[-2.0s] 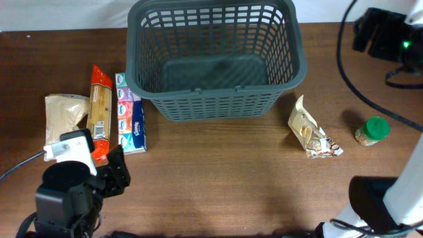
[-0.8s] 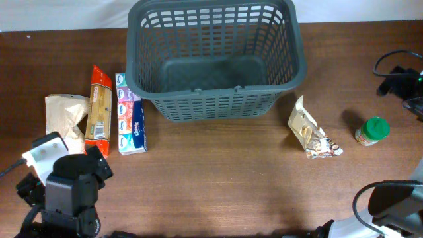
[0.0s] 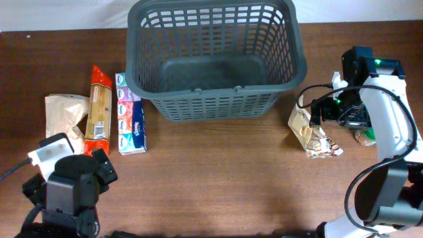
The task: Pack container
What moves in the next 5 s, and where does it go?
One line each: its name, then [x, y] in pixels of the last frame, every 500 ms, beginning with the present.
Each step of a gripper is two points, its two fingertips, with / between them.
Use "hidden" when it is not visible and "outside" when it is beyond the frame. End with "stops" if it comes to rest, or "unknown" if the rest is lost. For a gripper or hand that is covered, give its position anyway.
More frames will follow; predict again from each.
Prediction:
tan printed snack pouch: [311, 134] [311, 134] [311, 134] [311, 133] [312, 132] [312, 130] [312, 129] [312, 129] [318, 116] [346, 80] [348, 33]
robot's right gripper: [313, 125]/[347, 128] [309, 122]/[341, 121] [306, 121]/[335, 116] [301, 133]/[329, 128] [296, 137]/[324, 132] [294, 137]/[322, 136] [294, 129]/[322, 129] [293, 132]/[320, 133] [307, 131]/[308, 132] [359, 75]/[359, 76] [360, 9]/[360, 9]

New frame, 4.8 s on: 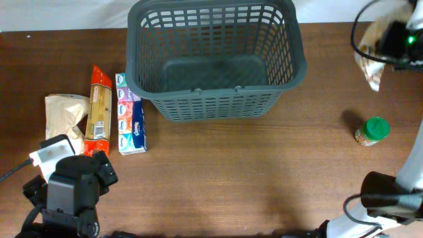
tan printed snack pouch: [378, 44] [303, 16] [253, 28] [241, 38] [235, 44] [233, 45] [233, 45] [228, 35] [222, 35] [220, 71] [218, 81]
robot's left gripper: [48, 175]/[95, 154] [48, 175]/[95, 155] [55, 178]/[102, 160] [55, 181]/[102, 162] stops
robot's right gripper: [380, 41]/[380, 41] outside [246, 26]/[247, 26] [240, 40]/[246, 39] [230, 45]/[256, 41] [230, 47]/[262, 40] [228, 48]/[259, 42] [225, 29]/[258, 25] [213, 34]/[239, 22] [221, 40]/[247, 24] [213, 31]/[236, 15]

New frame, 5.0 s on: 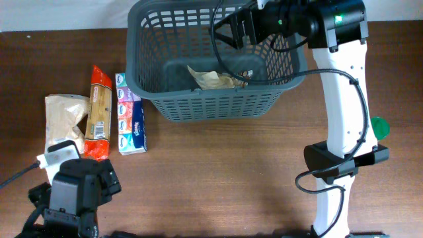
robot's right gripper: [212, 30]/[236, 15] outside outside [416, 29]/outside [398, 60]/outside [379, 79]/[407, 104] [396, 99]/[422, 127] [371, 107]/[396, 131] [360, 113]/[386, 135] [356, 118]/[381, 140] [357, 117]/[382, 138]

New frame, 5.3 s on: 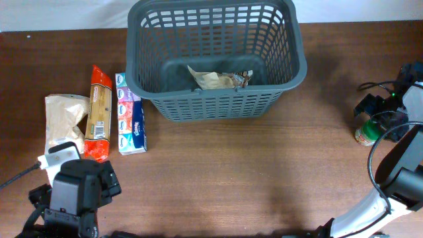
green-lidded jar: [371, 131] [371, 131] [371, 131] [371, 131] [371, 131] [380, 117] [392, 97] [405, 78] hidden hidden [247, 63]
robot's right gripper: [357, 117]/[382, 137] [357, 121]/[383, 140] [357, 122]/[384, 141] [354, 126]/[380, 144] [350, 123]/[376, 141] [354, 127]/[370, 138] [354, 128]/[370, 139] [386, 86]/[405, 99] outside outside [232, 47]/[252, 47]

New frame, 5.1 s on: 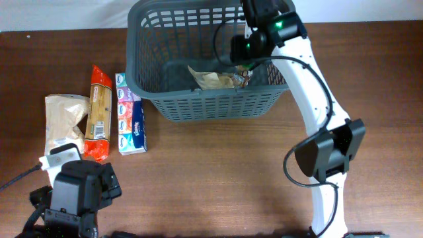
tan printed snack pouch: [218, 81] [217, 81] [209, 72] [206, 74] stops
green-lidded jar: [247, 63] [248, 81] [249, 87] stops
robot's left gripper: [56, 187]/[103, 169] [56, 187]/[103, 169] [56, 187]/[103, 170] [56, 187]/[103, 169] [62, 181]/[108, 164] [74, 172]/[117, 157] [104, 145]/[140, 132] [98, 138]/[128, 125] [105, 134]/[133, 123] [84, 141]/[116, 128] [38, 142]/[69, 122]
robot's right gripper: [234, 57]/[254, 58] [238, 74]/[257, 73] [234, 78]/[263, 78] [231, 25]/[264, 26] [348, 5]/[392, 18] [388, 45]/outside [369, 91]/[405, 108] [368, 90]/[403, 107] [368, 90]/[403, 107] [367, 91]/[402, 108] [365, 95]/[401, 112]

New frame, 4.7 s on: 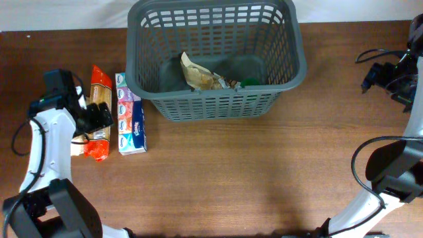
clear bag of beige grain: [65, 126] [65, 126] [65, 126] [66, 125] [61, 116] [53, 87] [115, 64] [177, 42] [205, 50] [210, 78] [210, 78]
robot's left gripper: [76, 133]/[108, 120] [24, 142]/[55, 121] [49, 133]/[80, 120] [55, 138]/[85, 128] [66, 130]/[67, 130] [24, 69]/[24, 69] outside [191, 21]/[191, 21] [197, 53]/[201, 54] [185, 49]/[208, 55] [38, 58]/[93, 53]

